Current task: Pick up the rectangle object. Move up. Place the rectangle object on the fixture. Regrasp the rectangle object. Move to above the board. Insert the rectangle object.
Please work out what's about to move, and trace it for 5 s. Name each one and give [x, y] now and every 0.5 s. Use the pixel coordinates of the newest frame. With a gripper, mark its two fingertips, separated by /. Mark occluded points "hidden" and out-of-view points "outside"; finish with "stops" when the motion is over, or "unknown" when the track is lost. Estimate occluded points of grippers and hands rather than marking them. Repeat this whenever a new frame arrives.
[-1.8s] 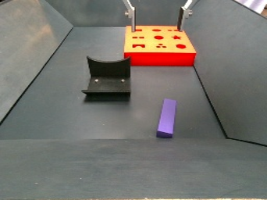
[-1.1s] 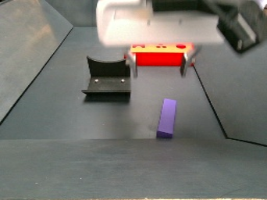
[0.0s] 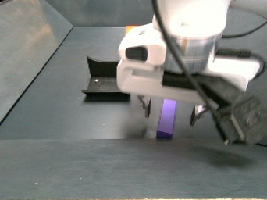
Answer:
purple rectangular block: [167, 118] [167, 118] [167, 118] [168, 116] [169, 109] [171, 95] [174, 82] [178, 65] [176, 44] [146, 29] [125, 20]
gripper: [150, 115]/[188, 122] [149, 121]/[185, 128] [157, 121]/[173, 124] [158, 120]/[173, 122] [158, 115]/[173, 117] [160, 103]/[177, 105] [161, 89]/[180, 92] [165, 71]/[185, 74] [164, 50]/[186, 52] [135, 33]/[153, 34] [117, 25]/[132, 26]

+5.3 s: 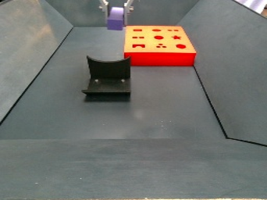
purple rectangular block: [116, 18] [107, 14] [108, 11] [108, 25] [109, 45] [108, 65] [109, 72] stops
gripper: [108, 22]/[124, 23] [98, 20]/[115, 21] [99, 17]/[115, 18] [100, 26]/[116, 26] [101, 51]/[115, 51] [101, 70]/[114, 70] [90, 59]/[121, 60] [86, 38]/[119, 39] [86, 10]/[120, 10] [87, 6]/[122, 4] [88, 8]/[122, 5]

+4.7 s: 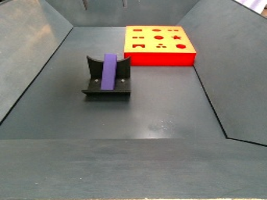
purple rectangular block: [109, 72] [109, 72] [109, 72] [109, 72] [109, 72] [109, 72] [109, 72] [108, 71] [105, 59] [100, 33] [96, 5]
gripper: [87, 7]/[122, 5] [87, 9]/[122, 5] [87, 8]/[124, 5] [87, 6]/[124, 4] [87, 6]/[124, 3] [92, 33]/[126, 31] [94, 56]/[126, 54] [94, 68]/[124, 66] [98, 54]/[112, 54] [93, 29]/[108, 28] outside

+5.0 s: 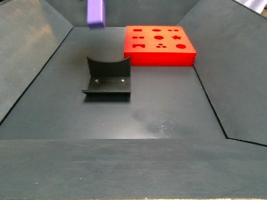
purple rectangular block: [96, 5] hidden hidden hidden hidden hidden hidden hidden hidden hidden [138, 18]
gripper: outside outside outside outside outside outside outside outside outside outside [131, 12]/[141, 12]

